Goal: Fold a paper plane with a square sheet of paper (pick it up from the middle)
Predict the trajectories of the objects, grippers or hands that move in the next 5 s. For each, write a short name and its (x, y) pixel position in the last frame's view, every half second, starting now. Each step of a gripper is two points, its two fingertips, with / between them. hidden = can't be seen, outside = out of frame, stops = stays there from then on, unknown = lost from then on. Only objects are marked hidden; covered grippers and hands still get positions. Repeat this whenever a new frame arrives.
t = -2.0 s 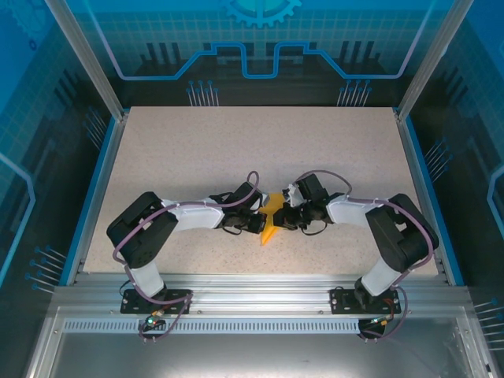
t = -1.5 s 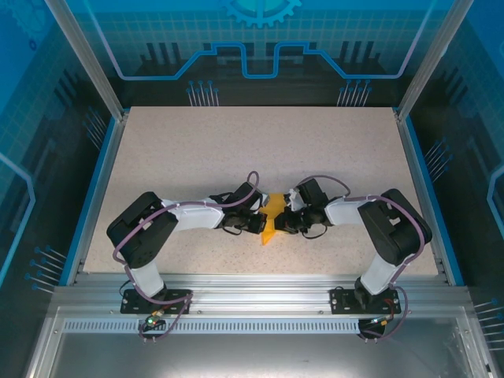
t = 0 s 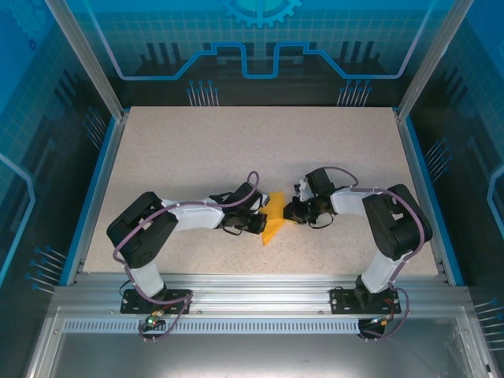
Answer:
robot's right gripper: (283, 218)/(285, 218) (279, 225)/(280, 226) (267, 235)/(268, 235) (267, 236)/(267, 237) (265, 242)/(266, 242) (266, 241)/(267, 242) (264, 245)/(264, 245) (272, 232)/(272, 232) (271, 235)/(272, 236) (276, 227)/(277, 228) (282, 212)/(282, 213)

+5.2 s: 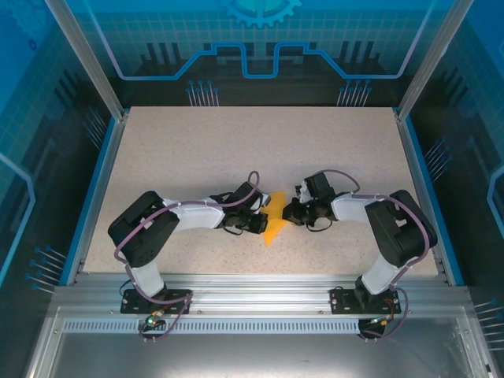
robot's left gripper: (264, 227)/(264, 227) (264, 227)/(264, 227) (261, 227)/(266, 228) (260, 215)/(265, 216) (271, 223)/(273, 223) (265, 224)/(266, 224) (264, 225)/(265, 225) (264, 225)/(265, 225) (258, 223)/(266, 224) (265, 236)/(276, 241) (265, 239)/(278, 243)
robot's right gripper: (282, 218)/(283, 218) (285, 214)/(286, 214) (285, 216)/(286, 216) (285, 208)/(289, 210) (288, 212)/(295, 214) (286, 216)/(293, 219) (282, 217)/(289, 220) (278, 218)/(283, 220) (278, 220)/(278, 220) stops

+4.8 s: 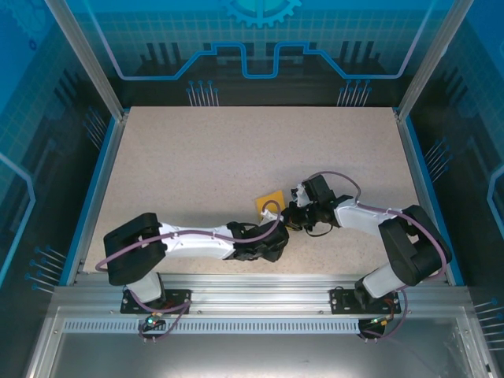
robot's left gripper: (265, 242)/(277, 247) (266, 240)/(277, 243) (265, 242)/(272, 243) (264, 242)/(271, 243) (269, 242)/(270, 242) (262, 245)/(262, 245) (261, 245)/(264, 245) (260, 245)/(262, 245) (256, 243)/(256, 244) stops
robot's right gripper: (278, 223)/(279, 224) (278, 224)/(279, 224) (277, 222)/(279, 223) (277, 223)/(279, 224) (277, 223)/(279, 224) (274, 219)/(281, 222) (271, 223)/(276, 225) (271, 223)/(276, 225) (272, 214)/(281, 216) (265, 228)/(269, 229) (258, 224)/(261, 225)

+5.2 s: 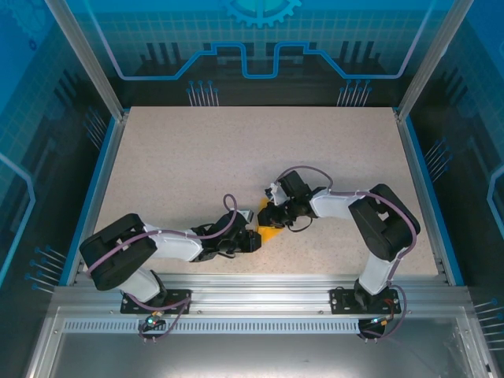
robot's left gripper: (256, 241)/(260, 241) (252, 241)/(257, 242) (253, 242)/(254, 242) (253, 239)/(253, 239) (253, 239)/(257, 239) (251, 240)/(256, 240) (253, 240)/(254, 240) (256, 239)/(256, 239) (245, 237)/(254, 236) (245, 232)/(249, 231) (262, 229)/(265, 229)

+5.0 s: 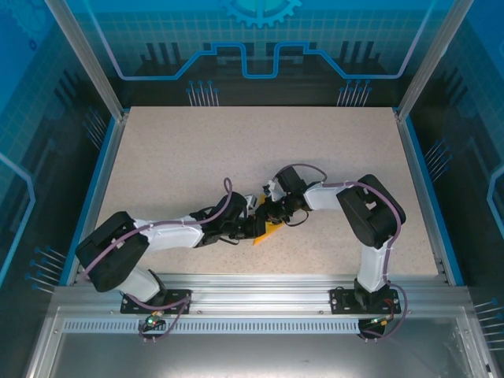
robot's left gripper: (262, 229)/(265, 229) (260, 236)/(263, 236) (258, 241)/(260, 240) (250, 245)/(252, 245) (252, 238)/(256, 237) (259, 237)/(262, 237) (258, 237)/(259, 237) (259, 237)/(260, 236) stops
robot's right gripper: (255, 221)/(258, 222) (256, 221)/(258, 222) (255, 221)/(258, 222) (255, 221)/(258, 222) (255, 221)/(258, 222) (255, 221)/(258, 222) (259, 212)/(263, 213) (259, 210)/(262, 210) (261, 217)/(264, 218) (268, 202)/(271, 203) (272, 191)/(275, 193)

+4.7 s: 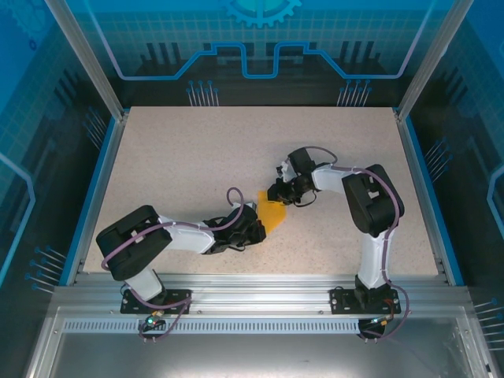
robot's left gripper: (262, 234)/(262, 234) (262, 234)/(262, 234) (253, 236)/(259, 236) (227, 221)/(237, 218) (238, 229)/(247, 226) (256, 222)/(260, 221) (258, 224)/(260, 224) (258, 225)/(259, 224) (259, 223)/(262, 223) (259, 234)/(261, 234) (260, 234)/(261, 234)
robot's right gripper: (268, 200)/(271, 201) (276, 186)/(279, 187) (275, 187)/(279, 189) (265, 211)/(269, 212) (264, 215)/(267, 216) (264, 215)/(268, 216) (263, 211)/(267, 212) (259, 213)/(262, 214) (260, 214)/(262, 215) (259, 213)/(261, 214) (265, 202)/(268, 203)

